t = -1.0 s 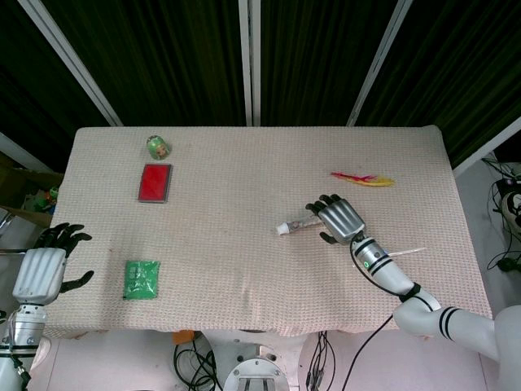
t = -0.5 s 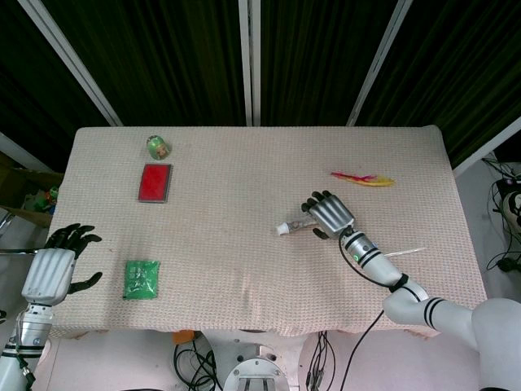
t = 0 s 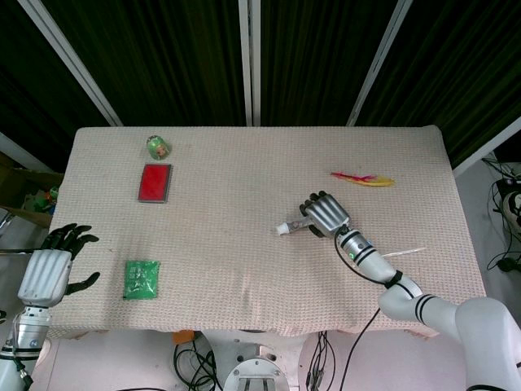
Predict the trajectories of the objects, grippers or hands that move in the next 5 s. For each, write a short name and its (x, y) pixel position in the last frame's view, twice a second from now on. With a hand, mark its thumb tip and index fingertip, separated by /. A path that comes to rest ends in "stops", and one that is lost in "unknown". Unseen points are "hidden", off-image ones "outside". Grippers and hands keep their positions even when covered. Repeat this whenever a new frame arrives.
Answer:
toothpaste tube with white cap: (309, 222) (300, 220) (284, 212) (269, 218) (264, 226) (263, 229) (262, 230) (262, 231) (261, 230) (259, 229) (258, 226)
left robot hand: (99, 274)/(99, 239) (108, 267)/(109, 233) (147, 240)/(154, 207) (204, 231)/(222, 207) (225, 233)/(247, 214) (229, 231)/(248, 216) (232, 233)/(248, 218) (232, 232)/(247, 217) (232, 230)/(246, 216) (232, 228)/(244, 214) (231, 225)/(241, 210)
right robot hand: (309, 226)/(303, 213) (303, 222)/(301, 213) (288, 216)/(289, 209) (275, 223)/(275, 213) (268, 231)/(267, 221) (265, 234)/(265, 223) stops

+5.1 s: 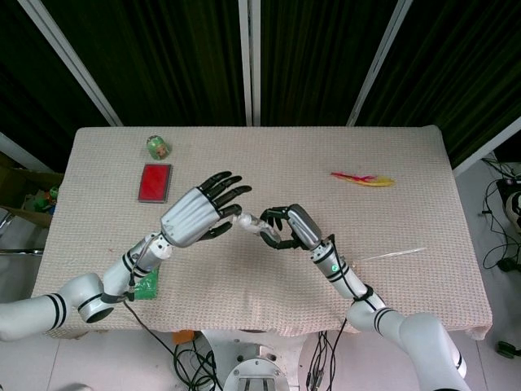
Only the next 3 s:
toothpaste tube with white cap: (257, 225) (260, 220) (263, 219) (267, 218) (276, 213) (284, 225) (284, 225)
left robot hand: (231, 224)/(240, 209) (224, 220)/(233, 208) (222, 222)/(232, 210) (222, 226)/(234, 212) (209, 223)/(222, 206) (182, 218)/(192, 196) (101, 225)/(103, 199)
right robot hand: (261, 233)/(263, 220) (265, 229)/(267, 216) (268, 226)/(270, 214) (271, 224)/(273, 213) (282, 217)/(281, 206) (294, 228)/(282, 187) (363, 228)/(362, 182)

